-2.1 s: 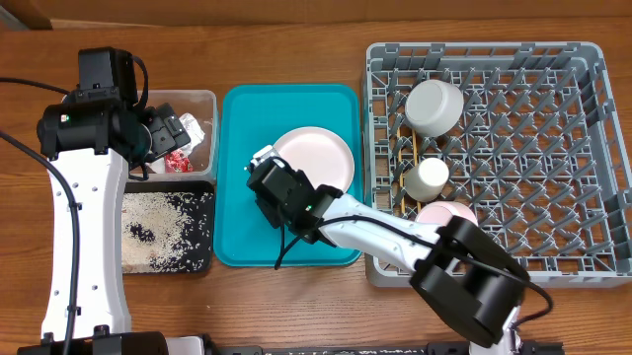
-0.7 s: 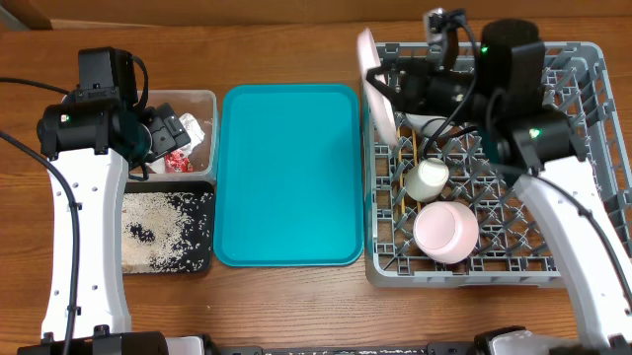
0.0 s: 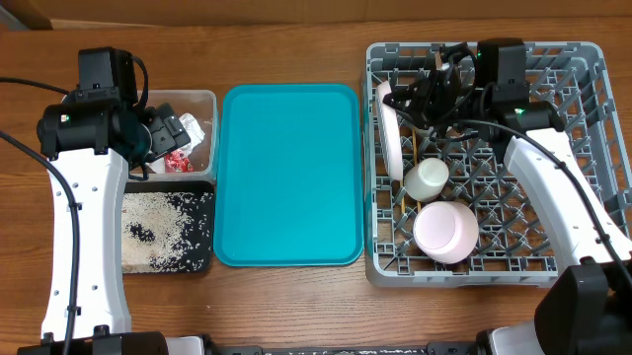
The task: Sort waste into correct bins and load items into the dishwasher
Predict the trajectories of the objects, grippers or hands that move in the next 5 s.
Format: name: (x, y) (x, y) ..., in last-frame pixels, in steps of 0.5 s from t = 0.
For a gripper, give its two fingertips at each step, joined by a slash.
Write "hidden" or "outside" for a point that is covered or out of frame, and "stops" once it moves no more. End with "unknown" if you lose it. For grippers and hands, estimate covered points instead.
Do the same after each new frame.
pale pink plate: (389, 131) (390, 137) (380, 147) (380, 147) (383, 147) (393, 147) (403, 148) (397, 148) (388, 147) (380, 147) (380, 147)
robot's right gripper: (385, 101)/(386, 101) (405, 101)/(408, 105) (420, 95)/(435, 109) (359, 137)/(359, 137) (369, 157)/(369, 157) (416, 149)/(417, 149) (436, 139)/(448, 141) (430, 140)/(493, 143) (423, 140)/(485, 142) (498, 142)/(568, 150) (615, 187)/outside

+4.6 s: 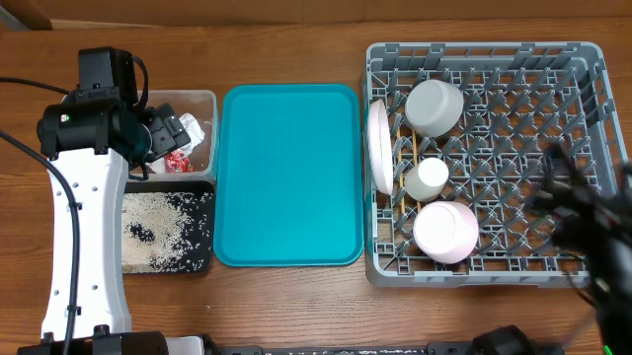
robot's right gripper: (561, 152)/outside (620, 188)/outside (507, 184)/(549, 184) (471, 191)/(511, 195) (465, 195)/(506, 200) (448, 204)/(503, 193) stops

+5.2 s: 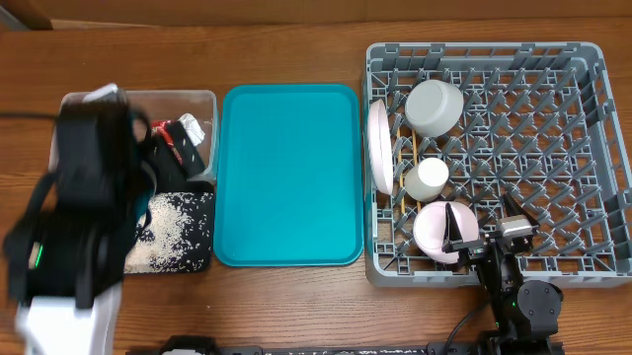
robot's left gripper: (123, 165)/(184, 138) (113, 238)/(176, 214) (140, 190)/(194, 184) (165, 198)/(213, 195) (168, 213)/(215, 204) stops

